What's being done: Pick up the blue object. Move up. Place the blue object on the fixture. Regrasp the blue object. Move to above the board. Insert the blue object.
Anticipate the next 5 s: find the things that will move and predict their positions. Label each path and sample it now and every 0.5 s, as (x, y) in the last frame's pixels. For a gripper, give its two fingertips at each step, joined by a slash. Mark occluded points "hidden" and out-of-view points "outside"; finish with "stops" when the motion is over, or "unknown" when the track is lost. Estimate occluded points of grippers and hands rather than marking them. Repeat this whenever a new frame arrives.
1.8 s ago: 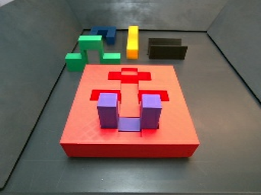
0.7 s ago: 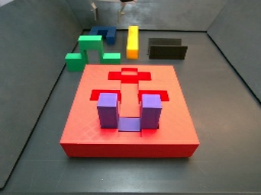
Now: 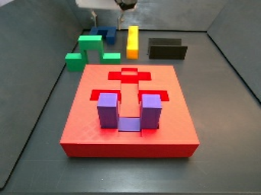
blue U-shaped block: (102, 35) (102, 35) (102, 35) (102, 35) (102, 35) (102, 35) (102, 35) (102, 35) (101, 34) (100, 31) (99, 29)
gripper: (118, 27)/(97, 26) (118, 34)/(97, 33) (120, 34)/(99, 34) (124, 37)/(103, 36) (124, 38)/(103, 37) (123, 38)/(102, 37) (117, 38)/(108, 38) (117, 39)/(108, 38) (114, 38)/(105, 38) (114, 37)/(104, 37) (112, 27)/(102, 26)

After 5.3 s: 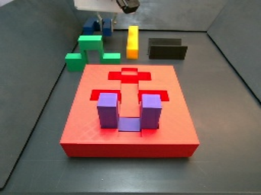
blue U-shaped block: (98, 27) (98, 29) (104, 19) (117, 7) (128, 1) (140, 7) (147, 12) (157, 23) (164, 29) (169, 33) (172, 35)
gripper: (112, 30)/(102, 29) (111, 34)/(101, 33) (118, 22)/(107, 21) (135, 4)/(123, 3) outside (158, 1)/(145, 1) (165, 6)/(153, 7) (175, 16)/(163, 17) (187, 26)/(174, 28) (191, 26)/(179, 29) (191, 27)/(179, 29)

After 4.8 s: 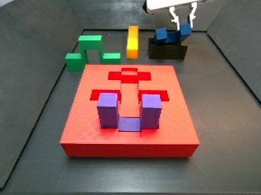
blue U-shaped block: (172, 35) (171, 35) (170, 40) stops
gripper: (191, 27)/(178, 30) (191, 28)/(178, 30) (189, 35)/(177, 36) (194, 35)/(172, 36) (206, 24)/(178, 27) (211, 22)/(183, 23) (210, 22)/(183, 22) (200, 22)/(174, 23) (197, 20)/(170, 23) (200, 21)/(172, 24) (201, 27)/(173, 30)

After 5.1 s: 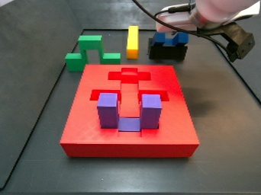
blue U-shaped block: (170, 41) (170, 41) (170, 41) (171, 41) (174, 38) (173, 36) (172, 34) (175, 20) hidden hidden hidden
gripper: (201, 28)/(173, 31) (199, 36)/(172, 39) (198, 40)/(172, 42) (197, 39)/(171, 42) (192, 37)/(180, 38) (190, 35)/(179, 36) (189, 36)/(177, 37) (196, 8)/(182, 9) outside outside outside

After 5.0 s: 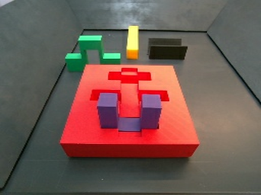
blue U-shaped block: hidden hidden (122, 1) (140, 14) (144, 31) (139, 46) (137, 53) (137, 53) (136, 53) (132, 56) (130, 60)
gripper: outside outside outside outside (171, 22)/(151, 23) (165, 37)/(147, 37) (162, 45)/(145, 46) (161, 45)/(144, 45) (161, 46)/(144, 46) (157, 49)/(140, 49) (154, 52)/(137, 52)

